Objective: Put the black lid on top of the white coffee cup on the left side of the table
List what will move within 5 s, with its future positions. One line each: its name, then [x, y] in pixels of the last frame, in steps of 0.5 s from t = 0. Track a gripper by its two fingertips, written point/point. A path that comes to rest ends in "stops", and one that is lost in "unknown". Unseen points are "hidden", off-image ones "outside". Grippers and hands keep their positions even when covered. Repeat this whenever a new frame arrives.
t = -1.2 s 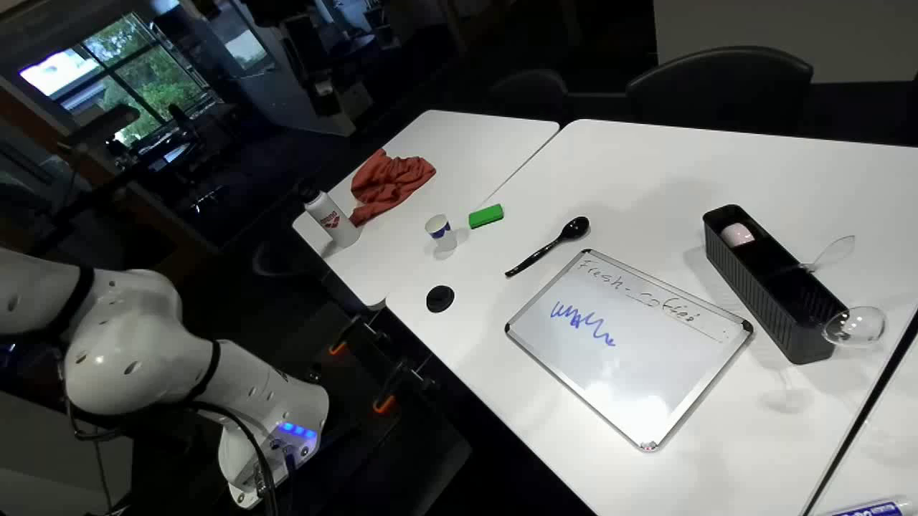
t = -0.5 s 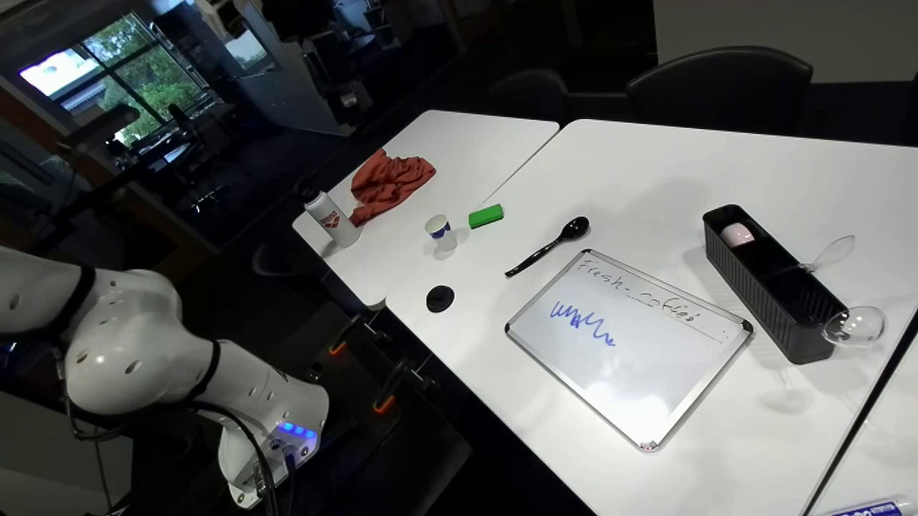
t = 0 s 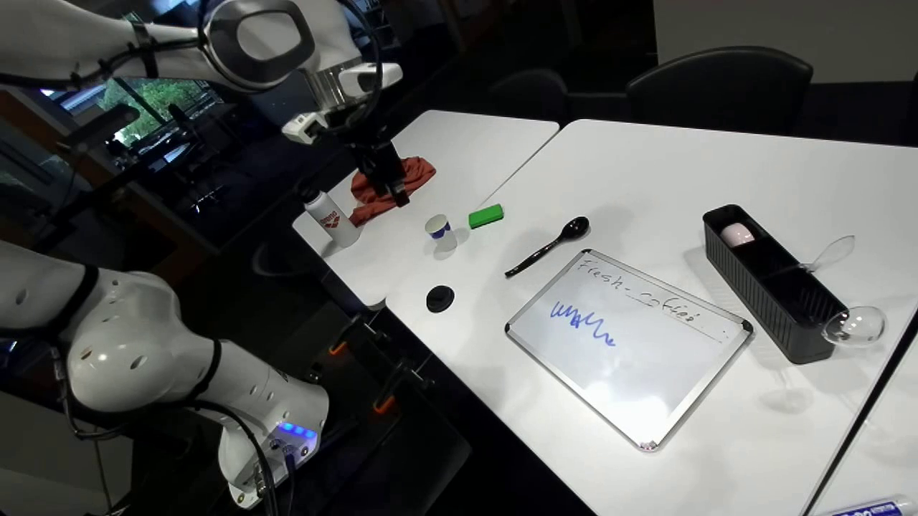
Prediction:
black lid: [440, 298] [440, 298] [440, 298] [440, 298] [440, 298] [440, 298] [440, 298] [440, 298] [441, 298] [442, 297] [442, 269]
gripper: [406, 204]/[385, 196] [410, 223]/[390, 214] [433, 227]/[413, 211] [432, 269]/[415, 247] [431, 293]/[417, 271] [438, 302]/[426, 280] [444, 304]/[432, 283] [446, 305]/[434, 284] [447, 306]/[436, 288] [448, 304]/[439, 288] [449, 274]/[438, 259]

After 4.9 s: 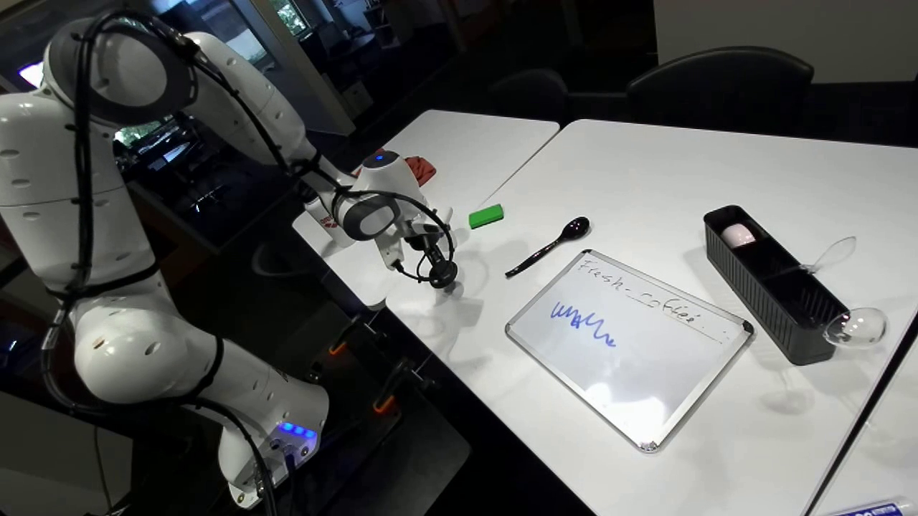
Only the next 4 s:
black lid: [443, 275] [429, 239] [423, 219] [425, 211] [430, 217] [435, 222] stops
gripper: [449, 279]/[439, 264] [434, 244]/[423, 229] [431, 217]/[419, 204] [431, 214]/[419, 202] [439, 220]/[428, 209] [443, 224]/[431, 213] [442, 223]/[427, 210] [426, 208]/[409, 196] [416, 187]/[399, 177]

